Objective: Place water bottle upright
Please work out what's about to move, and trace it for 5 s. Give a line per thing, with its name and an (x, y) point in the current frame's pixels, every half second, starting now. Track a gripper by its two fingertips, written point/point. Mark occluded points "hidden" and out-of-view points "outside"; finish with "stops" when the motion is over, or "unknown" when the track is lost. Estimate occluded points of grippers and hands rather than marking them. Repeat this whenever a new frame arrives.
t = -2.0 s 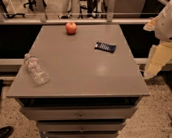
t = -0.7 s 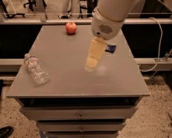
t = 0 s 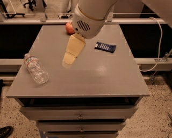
clear plastic water bottle: (37, 69) (37, 69) (37, 69) (37, 69) (37, 69) (37, 69) (37, 69) (41, 64) (45, 58) (48, 49) (48, 42)
robot gripper: (66, 67)/(83, 29) (59, 67)/(77, 30) (40, 69)/(64, 36) (14, 74)/(47, 46) (2, 77)/(38, 52) (10, 75)/(40, 53) (25, 71)/(42, 56) (29, 64)/(41, 52) (30, 56)/(41, 46) (31, 45)/(42, 36) (33, 35)/(44, 26)

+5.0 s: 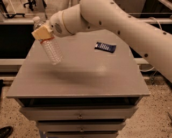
clear plastic water bottle: (48, 42) (56, 41) (64, 40) (71, 40) (79, 42) (87, 44) (92, 45) (94, 49) (95, 52) (95, 54) (95, 56)
robot gripper: (33, 35)/(44, 26) (42, 33)/(51, 24) (50, 34)/(58, 23) (57, 36)/(64, 23) (66, 38)/(74, 24) (77, 41)/(85, 26) (83, 44)/(92, 26) (85, 48)/(94, 30) (86, 51)/(95, 34) (87, 54)/(96, 36) (87, 56)/(96, 39)

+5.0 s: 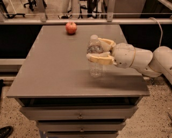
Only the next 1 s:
robot gripper: (87, 56)/(96, 39) (94, 61)/(102, 32) (101, 67)/(109, 25)

